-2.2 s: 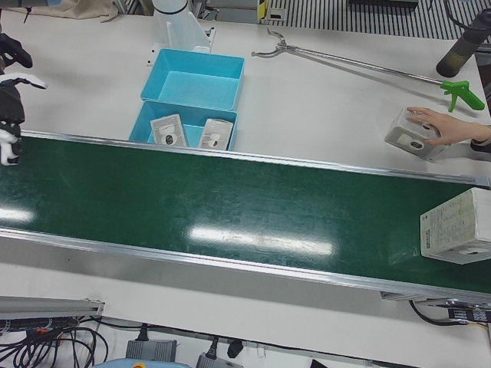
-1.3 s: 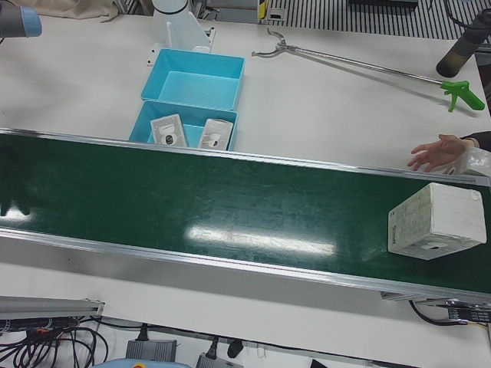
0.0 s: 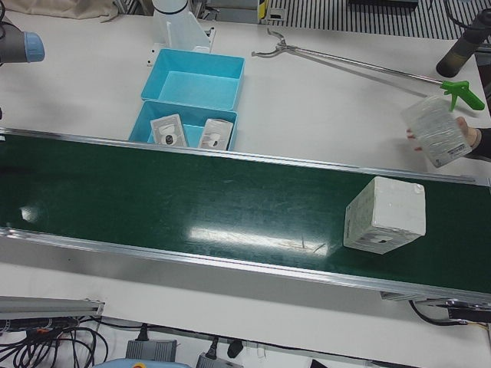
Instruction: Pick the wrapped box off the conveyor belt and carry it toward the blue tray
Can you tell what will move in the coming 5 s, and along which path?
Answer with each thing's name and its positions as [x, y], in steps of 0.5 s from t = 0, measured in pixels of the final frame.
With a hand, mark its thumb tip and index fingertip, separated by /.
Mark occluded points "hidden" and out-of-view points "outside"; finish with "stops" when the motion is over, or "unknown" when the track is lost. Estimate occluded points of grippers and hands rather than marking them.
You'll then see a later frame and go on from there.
white plastic-wrapped box: [385, 215] [366, 212] [347, 210] [328, 208] [309, 206] [289, 203] [270, 201] [249, 199] [228, 197] [209, 195] [190, 192]
white plastic-wrapped box: [436, 131] [449, 150] [436, 148] [416, 141] [417, 131] [429, 119] [440, 108] [408, 134] [376, 159] [366, 165] [368, 162]
human hand on the right: [459, 118]/[407, 130] [442, 129]/[406, 147] [432, 140]/[408, 145] [424, 151]/[410, 139] [424, 148]/[410, 135] [429, 138]/[409, 134] [433, 128]/[407, 132] [427, 138]/[407, 134] [422, 147]/[406, 135] [411, 156]/[395, 139] [398, 165]/[378, 143]

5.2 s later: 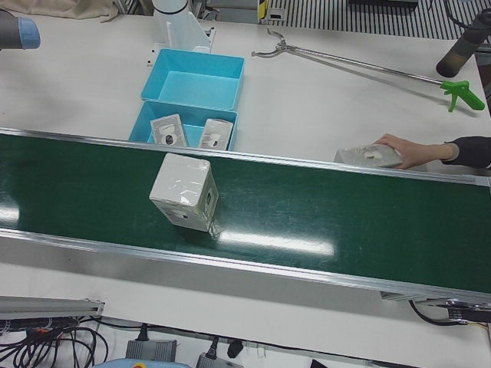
white plastic-wrapped box: [184, 192] [166, 190] [147, 187] [130, 185] [113, 183] [96, 181] [79, 179] [60, 177] [45, 175] [31, 173] [17, 171]
white plastic-wrapped box: [368, 160] [408, 144] [447, 128] [429, 132] [399, 141] [387, 145] [398, 146] [423, 147] [425, 146] [414, 145] [403, 144]
human hand on the right: [394, 168]/[373, 145] [424, 138]/[394, 136] [455, 108]/[416, 128] [445, 119]/[413, 127] [426, 139]/[404, 127] [421, 153]/[409, 140] [431, 159]/[423, 148] [449, 157]/[441, 139] [448, 156]/[438, 135] [437, 156]/[423, 133] [426, 156]/[409, 131]

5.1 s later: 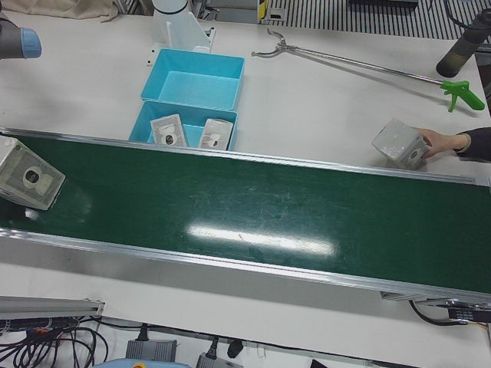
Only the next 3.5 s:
white plastic-wrapped box: [15, 171] [9, 171] [5, 170] [5, 164] [53, 133] [100, 103] [140, 92] [168, 107]
white plastic-wrapped box: [401, 144] [403, 136] [403, 131] [400, 132] [402, 142] [403, 152] [395, 153] [375, 142]
left black-and-white robot hand: outside outside outside outside outside outside [124, 62]/[147, 107] [137, 43]/[163, 108]
human hand on the right: [424, 156]/[407, 131] [427, 140]/[412, 137] [429, 128]/[416, 141] [429, 133]/[414, 140] [431, 134]/[412, 139] [434, 134]/[411, 138] [420, 139]/[400, 138] [385, 151]/[376, 140]

